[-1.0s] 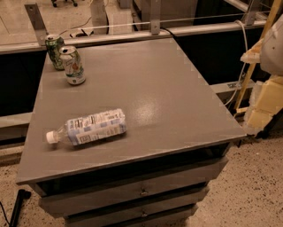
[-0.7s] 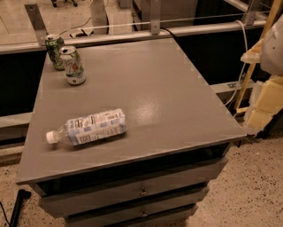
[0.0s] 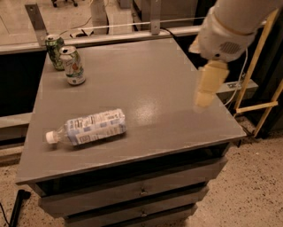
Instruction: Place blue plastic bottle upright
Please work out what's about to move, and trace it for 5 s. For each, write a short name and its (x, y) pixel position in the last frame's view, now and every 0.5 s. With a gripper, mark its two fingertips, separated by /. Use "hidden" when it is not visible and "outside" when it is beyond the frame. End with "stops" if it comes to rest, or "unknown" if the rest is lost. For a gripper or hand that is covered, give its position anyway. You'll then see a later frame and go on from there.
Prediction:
clear plastic bottle with blue label: (90, 129) (90, 129) (90, 129) (90, 129) (90, 129) (90, 129) (90, 129) (97, 121) (118, 99) (137, 75) (131, 62)
robot gripper with yellow fingers: (199, 110)/(191, 50) (158, 113)/(148, 58) (121, 129)/(113, 77) (90, 142)/(84, 93) (83, 149)/(77, 101) (81, 150)/(76, 110) (82, 144)/(78, 121) (90, 136)/(87, 113) (111, 113)/(109, 91) (129, 86)/(127, 66) (125, 73)/(124, 53)

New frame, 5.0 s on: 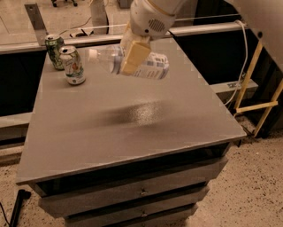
clear plastic bottle with blue label: (131, 62) (133, 62) (129, 62) (129, 67) (127, 67) (128, 81) (126, 93) (124, 99) stops
robot gripper with yellow fingers: (125, 73)/(124, 53) (129, 71)/(127, 48) (124, 70)/(123, 46) (126, 74)/(127, 52) (125, 73)/(130, 53) (124, 86)/(130, 67) (121, 96)/(129, 79) (123, 107)/(131, 84) (132, 123)/(138, 81) (133, 120)/(138, 76) (136, 104)/(138, 60)

